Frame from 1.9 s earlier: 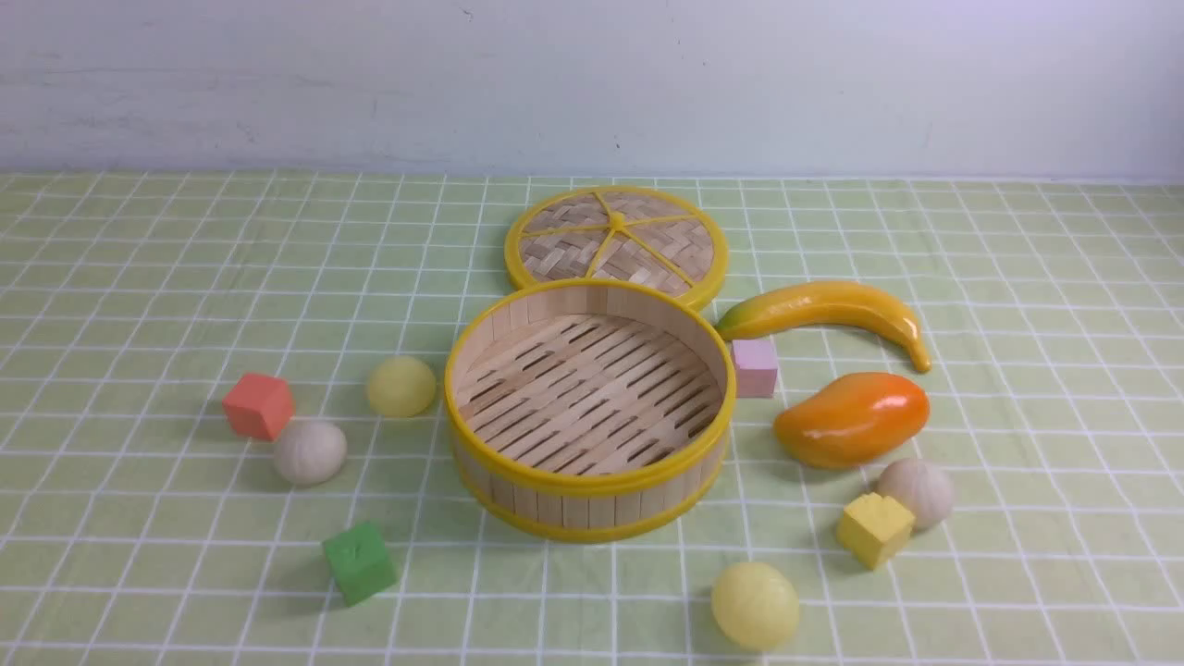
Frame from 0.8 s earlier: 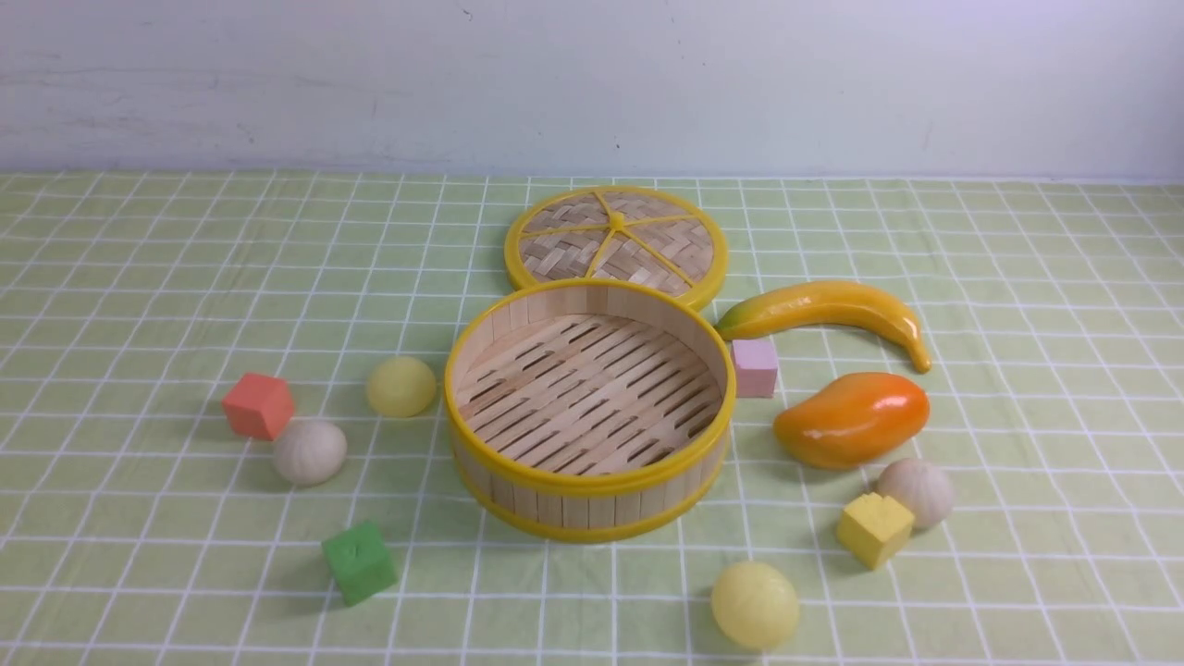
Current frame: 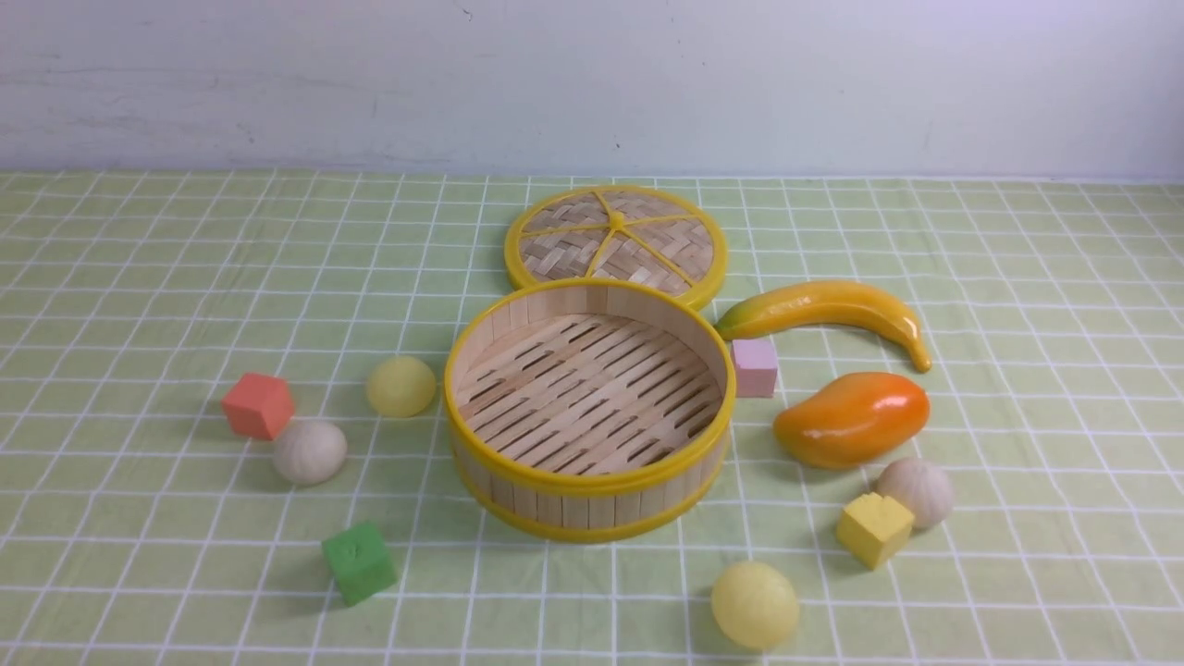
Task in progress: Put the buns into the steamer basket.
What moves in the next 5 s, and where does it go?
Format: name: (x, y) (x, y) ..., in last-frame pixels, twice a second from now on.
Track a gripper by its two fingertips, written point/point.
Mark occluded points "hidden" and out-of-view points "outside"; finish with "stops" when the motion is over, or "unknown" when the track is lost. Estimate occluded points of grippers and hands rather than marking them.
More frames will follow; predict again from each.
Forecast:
white bun: (914, 492) (914, 492) (914, 492) (914, 492) (914, 492) (914, 492) (826, 407) (716, 301) (677, 330) (670, 363) (668, 366)
robot's right gripper: outside outside outside (923, 434)/(960, 435) (907, 456)/(943, 457) (899, 483)/(931, 483) (920, 456)/(923, 456) (744, 250)/(746, 250) (673, 332)/(679, 332) (664, 324)/(711, 325) (773, 521)/(814, 497)

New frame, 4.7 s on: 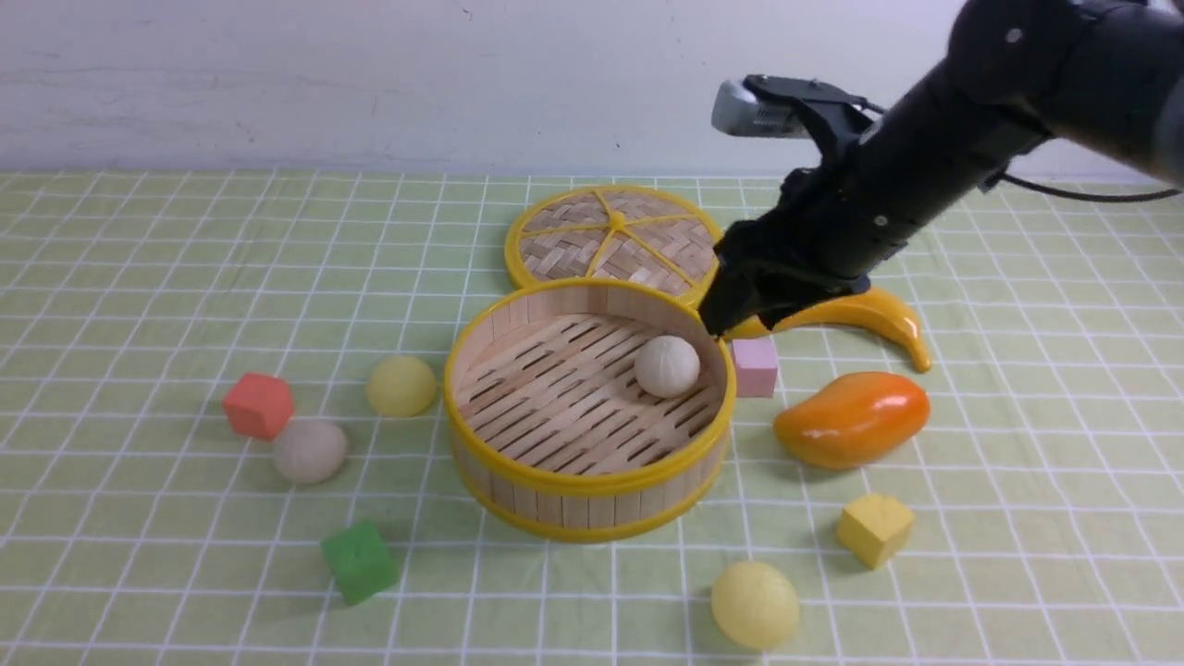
yellow bun: (755, 605) (755, 605) (755, 605) (757, 605) (746, 562) (651, 391) (614, 426) stops
robot's left gripper: outside outside outside outside outside outside outside outside outside outside (15, 194)/(63, 176)
robot's right gripper: (706, 327)/(753, 318) (792, 592)/(829, 565) (759, 588)/(789, 570) (735, 604)/(763, 590) (774, 582)/(775, 581) (643, 374)/(644, 374) (596, 415)/(632, 407) (687, 243)/(751, 220) (1029, 188)/(1029, 188) (1174, 406)/(1174, 405) (1172, 454)/(1174, 452)

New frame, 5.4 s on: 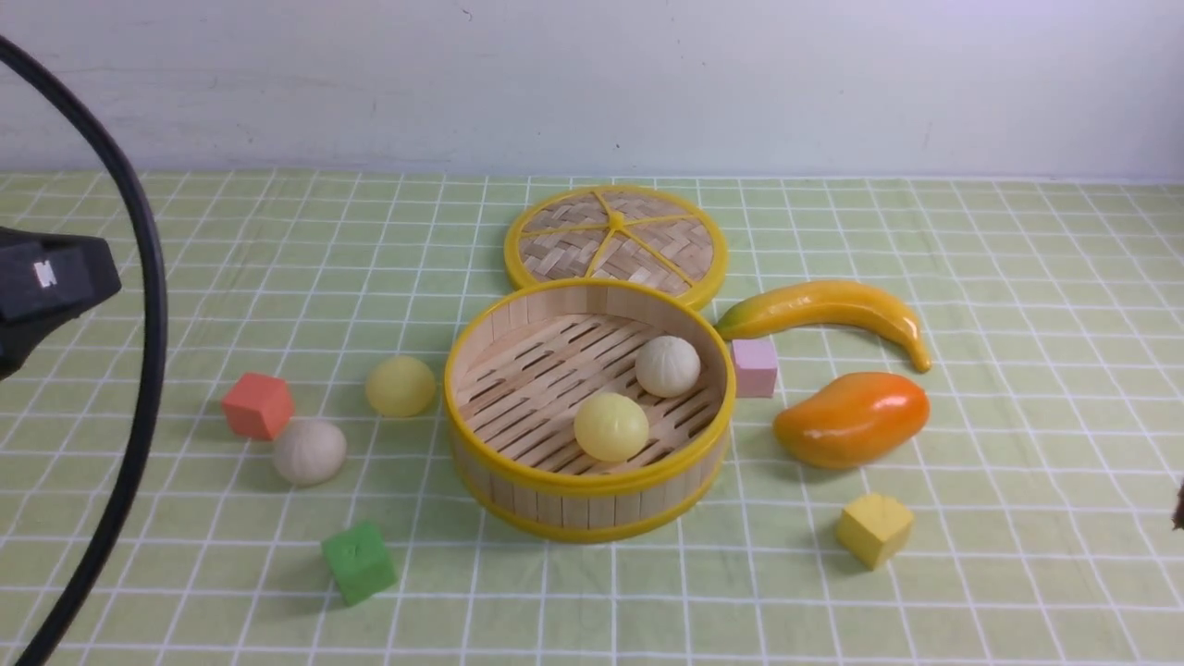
white bun: (309, 451) (309, 451) (309, 451) (309, 451) (309, 451) (309, 451) (306, 451) (317, 433) (421, 366) (508, 379) (521, 414)
robot's left gripper: (46, 266)/(94, 250) (52, 270)/(99, 253) (37, 228)/(85, 210) (228, 324)/(268, 305) (269, 378)/(305, 369) (283, 437)/(318, 428) (298, 439)/(298, 439) (308, 396)/(308, 396) (388, 302)/(388, 302) (530, 378)/(531, 377) (472, 329)/(531, 313)

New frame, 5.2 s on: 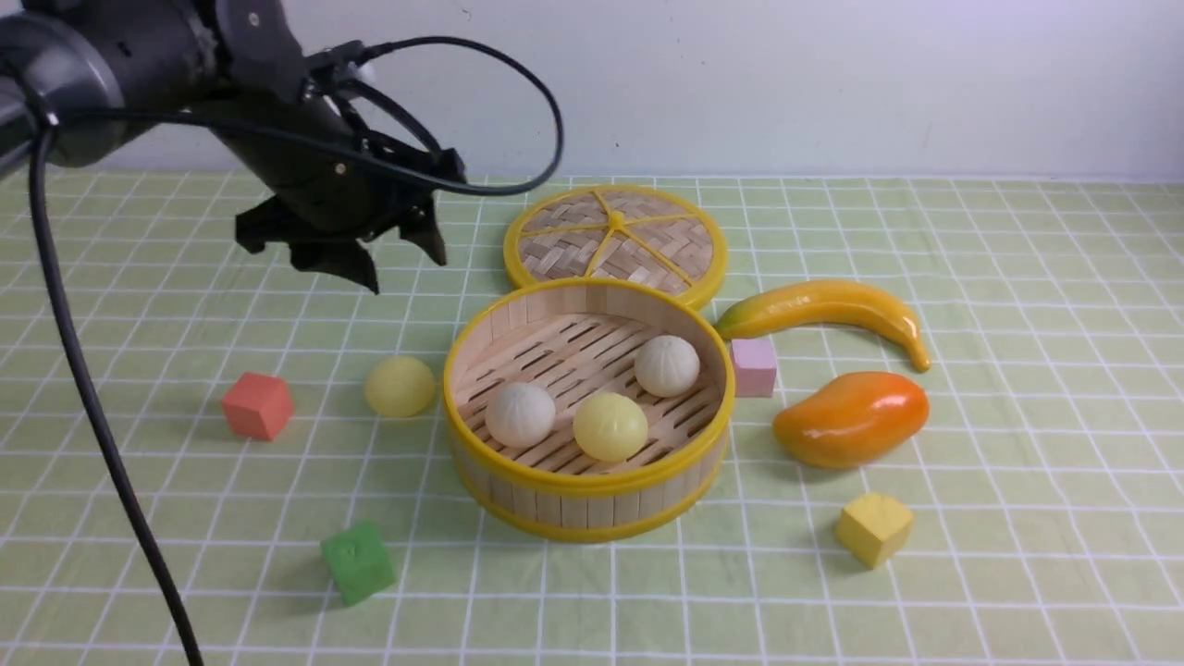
yellow bun: (400, 387) (400, 387) (401, 390) (407, 303) (544, 344) stops
robot's left gripper: (385, 271)/(447, 249) (386, 354)/(432, 336) (399, 384)/(426, 373) (416, 281)/(416, 281) (552, 323)/(557, 322) (475, 274)/(536, 261) outside outside outside outside outside

